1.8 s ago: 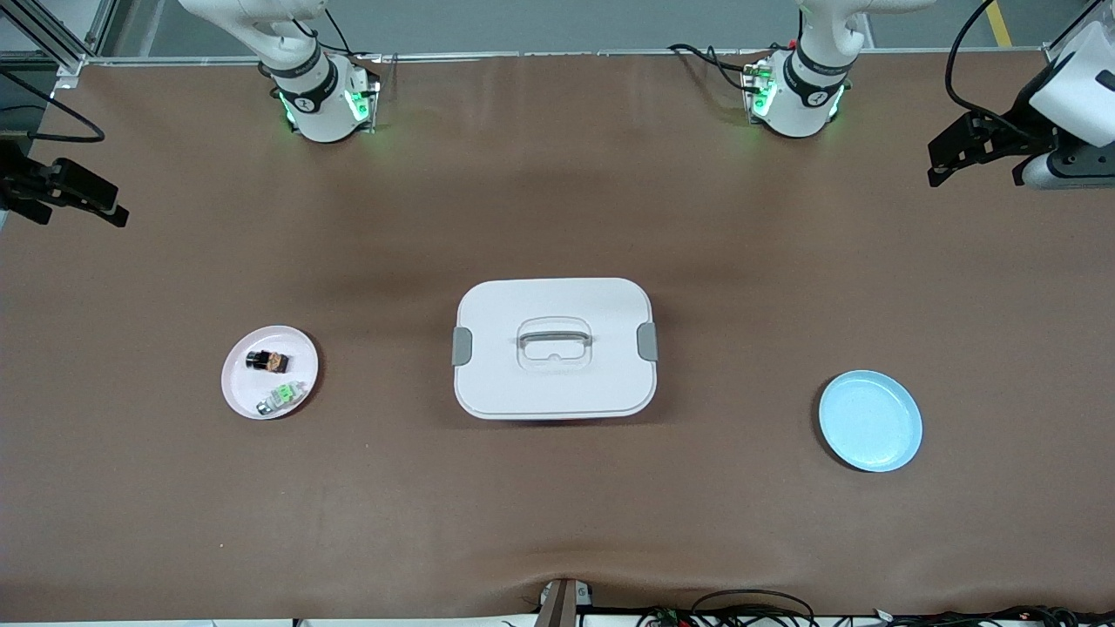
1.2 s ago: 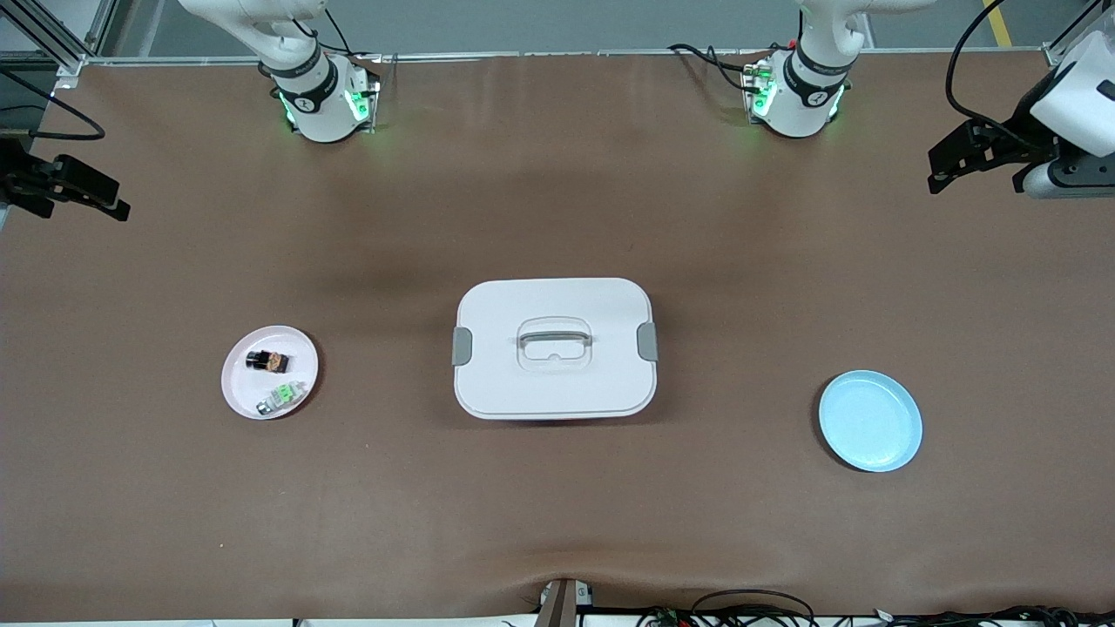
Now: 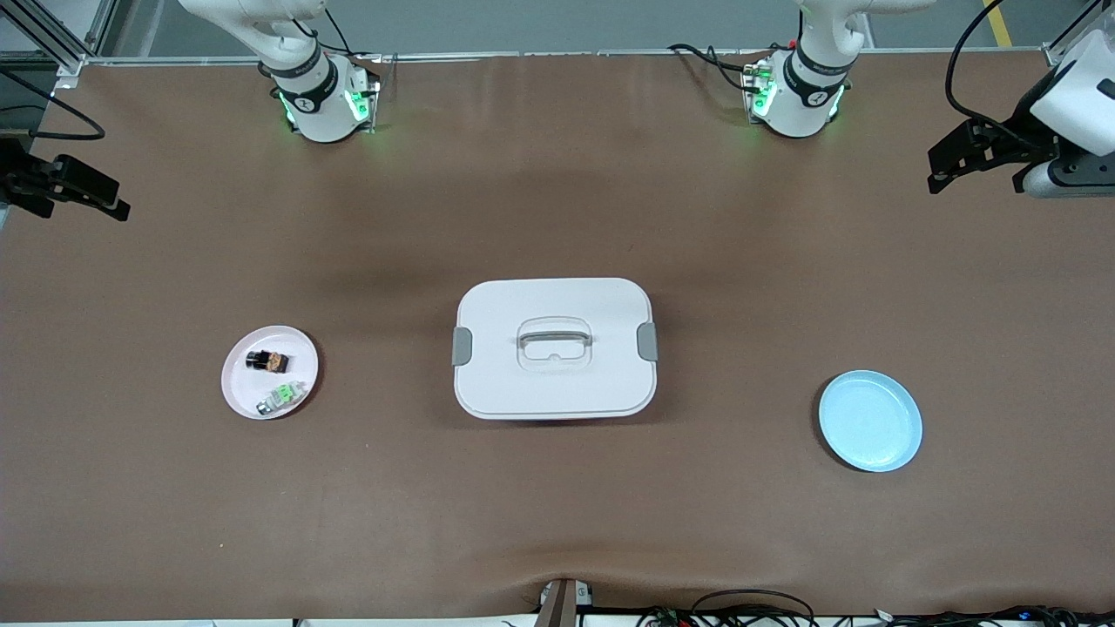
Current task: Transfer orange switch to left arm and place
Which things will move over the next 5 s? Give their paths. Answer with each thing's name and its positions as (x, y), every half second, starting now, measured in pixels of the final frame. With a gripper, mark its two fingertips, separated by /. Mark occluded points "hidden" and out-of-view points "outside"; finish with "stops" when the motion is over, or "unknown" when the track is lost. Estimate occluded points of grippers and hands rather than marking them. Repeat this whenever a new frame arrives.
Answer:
robot's right gripper: (54, 211)/(125, 214) (54, 211)/(125, 214) (54, 211)/(125, 214) (54, 211)/(125, 214) (54, 211)/(124, 214) (54, 211)/(124, 214) (54, 211)/(125, 214) (54, 211)/(125, 214) (53, 213)/(124, 216) (93, 256)/(157, 261) (124, 298)/(183, 303)

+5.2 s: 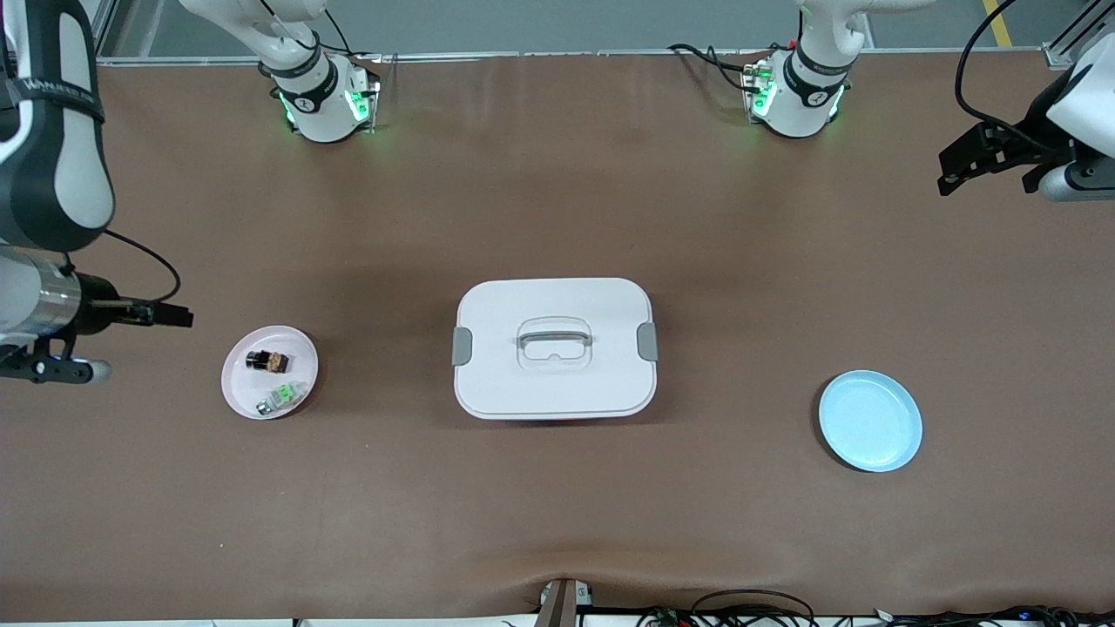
orange and black switch: (267, 362) (267, 362) (267, 362) (267, 362) (267, 362) (267, 362) (271, 359) (284, 351) (327, 339) (404, 318) (502, 299)
robot's right gripper: (130, 315)/(188, 320) (181, 344)/(232, 349) (208, 349)/(254, 357) (231, 349)/(273, 358) (239, 356)/(281, 365) (241, 358)/(282, 367) (250, 359)/(280, 367) (275, 339)/(300, 353) (318, 321)/(338, 349) (394, 304)/(410, 341) (489, 285)/(499, 328)

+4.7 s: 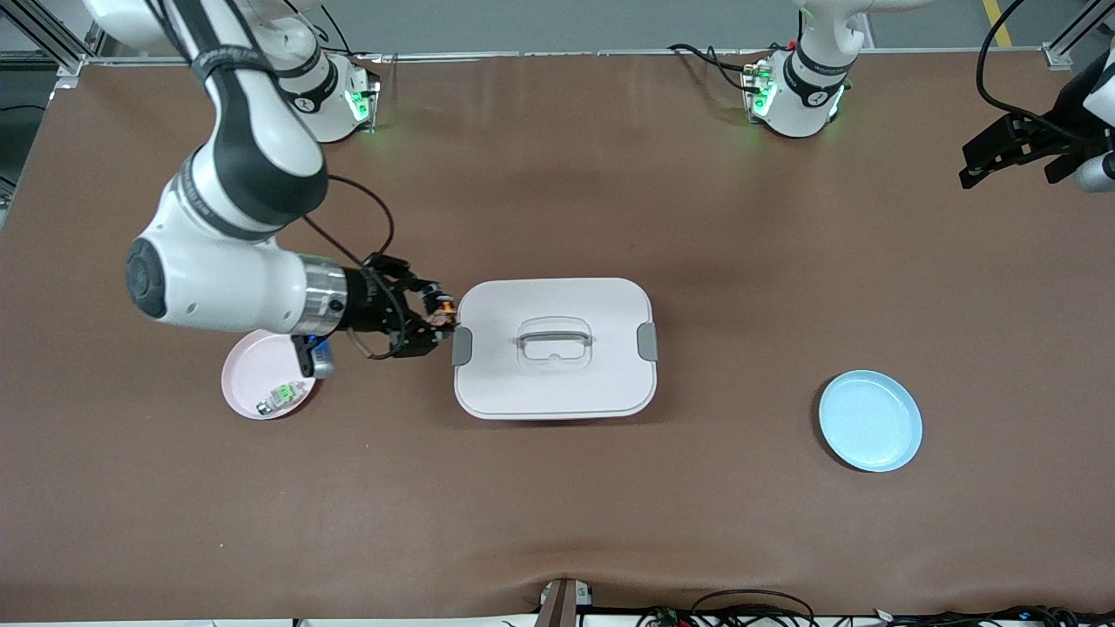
orange and black switch: (441, 308) (546, 291) (633, 289) (676, 282) (682, 279) (684, 279) (687, 279) (707, 292) (768, 314) (846, 332) (909, 347)
robot's left gripper: (966, 182)/(1044, 177) (913, 177)/(980, 186) (801, 206)/(857, 231) (736, 259)/(788, 292) (707, 273)/(755, 308) (682, 268)/(729, 300) (672, 277)/(690, 288) (677, 279)/(694, 291) (757, 316)/(777, 324) (838, 328)/(859, 333) (895, 341)/(915, 353)
robot's right gripper: (436, 289)/(451, 329) (539, 274)/(546, 319) (643, 269)/(640, 318) (681, 262)/(676, 311) (699, 247)/(693, 297) (699, 250)/(692, 300) (700, 252)/(693, 303) (703, 252)/(694, 305) (661, 255)/(663, 318) (509, 261)/(547, 305) (339, 327)/(400, 329)

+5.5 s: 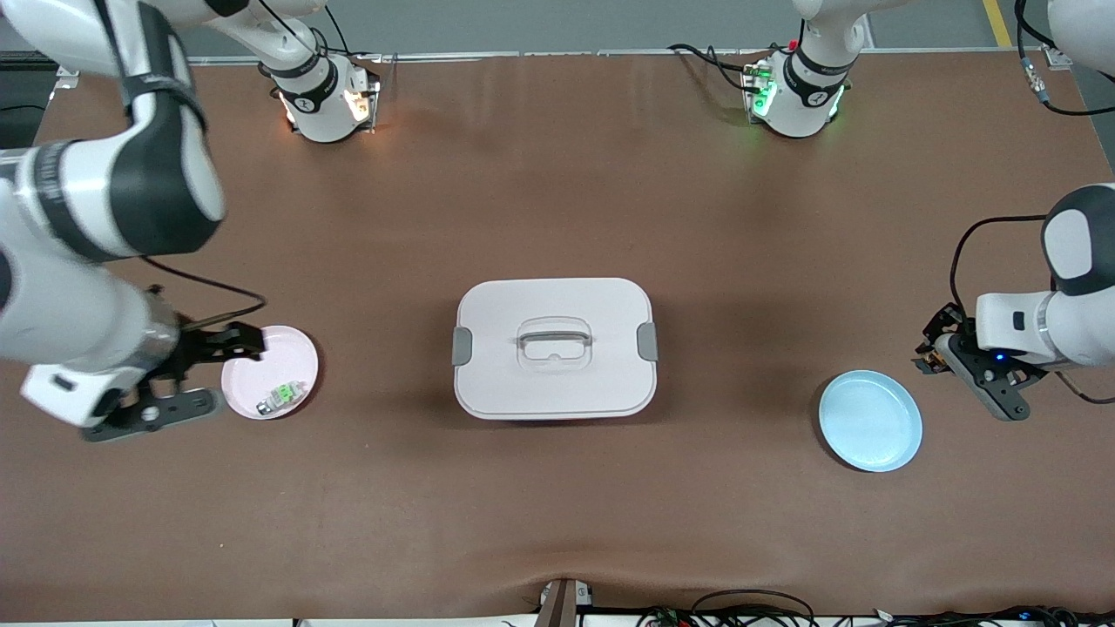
orange and black switch: (930, 359) (920, 372) (904, 389) (884, 406) (873, 413) stops
robot's left gripper: (922, 349)/(936, 366) (915, 365)/(923, 384) (904, 377)/(909, 395) (885, 403)/(889, 420) (867, 405)/(871, 422) (860, 398)/(866, 437) (882, 391)/(906, 441) (903, 367)/(951, 407) (920, 346)/(984, 365) (926, 299)/(994, 294) (930, 262)/(999, 247)
robot's right gripper: (182, 371)/(252, 354) (114, 371)/(186, 359) (112, 361)/(184, 362) (99, 346)/(172, 349) (76, 308)/(149, 314) (89, 286)/(160, 291) (57, 263)/(128, 271) (68, 255)/(134, 264) (75, 245)/(140, 254) (77, 246)/(142, 254) (65, 241)/(134, 245)

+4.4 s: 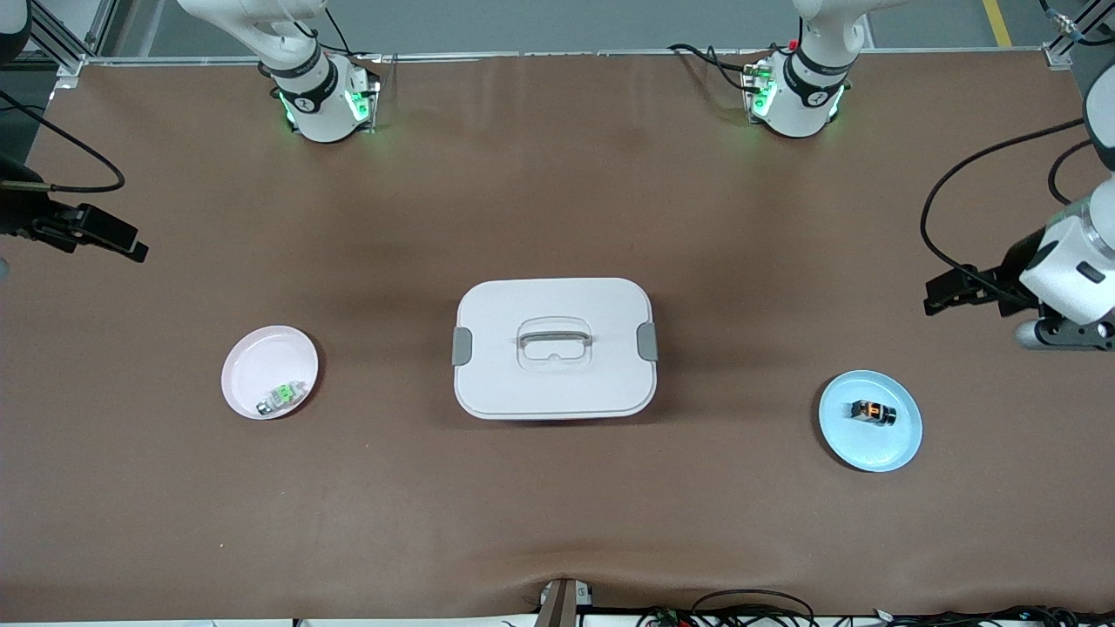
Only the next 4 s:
robot's left gripper: (930, 307)/(998, 307) (927, 266)/(995, 251) (943, 246)/(1013, 234) (931, 201)/(1006, 194) (936, 185)/(1012, 184) (942, 182)/(1019, 182) (937, 206)/(1014, 206) (946, 195)/(1024, 194) (951, 193)/(1029, 192)
robot's right gripper: (77, 246)/(142, 254) (69, 243)/(136, 247) (59, 239)/(129, 243) (56, 238)/(127, 243) (56, 239)/(127, 243) (62, 239)/(131, 242) (62, 243)/(129, 247) (69, 248)/(138, 251) (70, 248)/(139, 250)

